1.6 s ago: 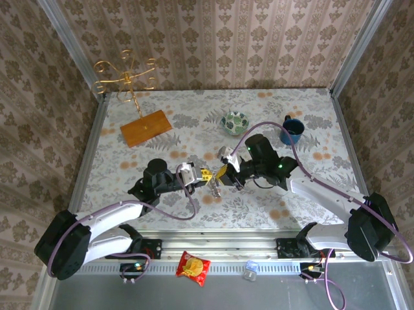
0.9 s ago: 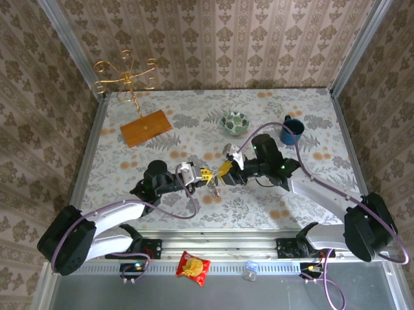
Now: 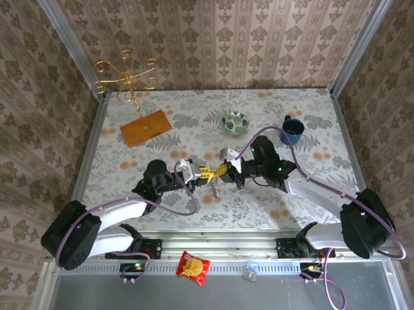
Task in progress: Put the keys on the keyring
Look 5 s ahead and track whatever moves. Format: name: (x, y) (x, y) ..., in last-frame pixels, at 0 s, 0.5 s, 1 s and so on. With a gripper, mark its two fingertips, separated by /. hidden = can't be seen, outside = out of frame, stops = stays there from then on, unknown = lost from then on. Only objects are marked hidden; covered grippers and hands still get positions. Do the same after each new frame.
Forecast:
robot's right gripper: (215, 176)/(215, 175) (213, 174)/(213, 173) (213, 175)/(213, 174) (217, 178)/(219, 170) (217, 174)/(217, 173) (216, 175)/(216, 174) (214, 174)/(215, 171) (215, 174)/(215, 174) (214, 177)/(214, 176) (218, 179)/(218, 176) (220, 186)/(222, 176)

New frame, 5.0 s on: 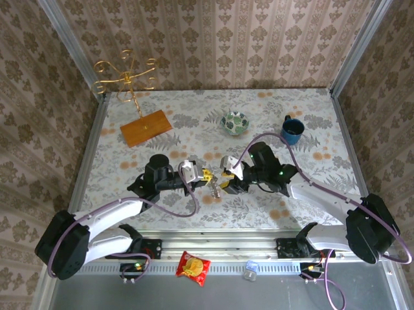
metal keyring disc with small rings: (213, 183) (211, 181) (213, 181) (213, 181) (223, 181) (190, 177) (197, 171) (211, 174) stops
key with yellow tag: (209, 180) (210, 179) (209, 179) (209, 179) (217, 176) (199, 168) hidden hidden hidden hidden hidden
robot's left gripper: (212, 176)/(212, 176) (214, 176)/(214, 176) (212, 175)/(212, 175) (211, 174)/(212, 176) (192, 162)/(201, 176) (151, 146)/(169, 153) (151, 148)/(169, 154) (154, 151)/(170, 156) (159, 151)/(175, 157) (165, 152)/(180, 157) (163, 155)/(177, 158)
robot's right gripper: (220, 186)/(222, 176) (214, 181)/(216, 172) (216, 176)/(216, 176) (219, 174)/(219, 174) (217, 172)/(217, 171) (197, 168)/(197, 168) (221, 170)/(221, 170) (235, 177)/(235, 176) (241, 178)/(243, 168) (219, 160)/(225, 158) (217, 169)/(222, 168)

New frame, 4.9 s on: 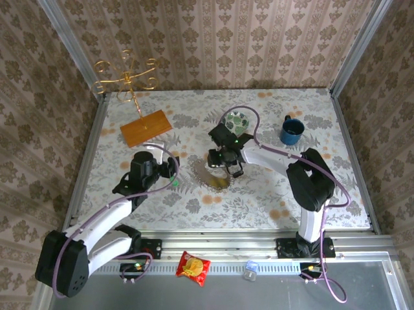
robot's left gripper: (162, 154)/(176, 156) (170, 158)/(183, 161) stops
robot's right gripper: (212, 163)/(218, 163) (235, 181)/(241, 182) (231, 178)/(234, 180) (230, 179)/(235, 180) (227, 174)/(231, 176) (234, 176)/(239, 177) (233, 182)/(238, 183) (230, 181)/(233, 182) (227, 183)/(231, 184) (221, 186)/(227, 182) (224, 188)/(228, 184)

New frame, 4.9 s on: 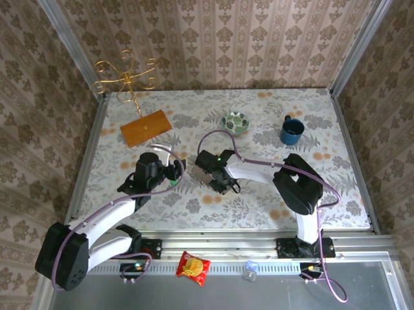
metal keyring disc with small rings: (206, 172) (206, 172) (206, 172) (208, 173) (209, 174) (209, 174) (208, 174) (208, 174) (205, 178) (207, 181) (212, 185)
key with yellow tag: hidden hidden hidden hidden hidden hidden hidden hidden (215, 169) (211, 170) (202, 172)
robot's left gripper: (170, 156)/(183, 159) (170, 156)/(183, 159) (168, 154)/(181, 157) (167, 154)/(179, 157) (167, 154)/(179, 157) (167, 155)/(180, 158) (167, 155)/(180, 157) (166, 154)/(179, 157) (170, 151)/(182, 157) (184, 149)/(190, 156) (200, 161)/(203, 170)
robot's right gripper: (224, 189)/(228, 185) (224, 189)/(228, 185) (226, 186)/(226, 185) (221, 186)/(221, 186) (221, 188)/(221, 188) (221, 190)/(223, 189) (221, 192)/(223, 191) (221, 190)/(222, 190) (219, 174)/(220, 174) (213, 160)/(213, 160) (208, 166)/(208, 165)

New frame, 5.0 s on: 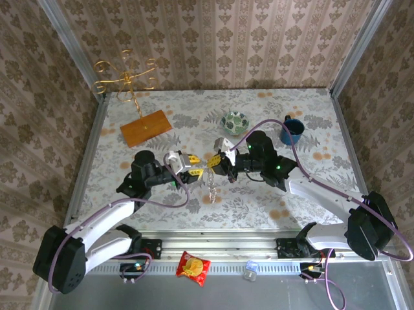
key with yellow tag: (202, 172) (202, 175) (203, 178) (204, 181) stops
robot's left gripper: (200, 161)/(203, 170) (205, 167)/(206, 173) (205, 173)/(206, 173) (207, 176)/(207, 176) (208, 178)/(208, 178) (207, 177)/(208, 179) (208, 178)/(208, 179) (208, 177)/(208, 178) (207, 175)/(207, 176) (209, 179)/(209, 179) (209, 180)/(209, 180)
robot's right gripper: (208, 166)/(208, 165) (206, 169)/(206, 169) (205, 172)/(205, 172) (213, 175)/(214, 168) (212, 179)/(213, 173) (212, 178)/(212, 178) (211, 179)/(211, 177) (219, 178)/(220, 172) (218, 178)/(220, 171) (213, 178)/(215, 170) (212, 177)/(213, 175)

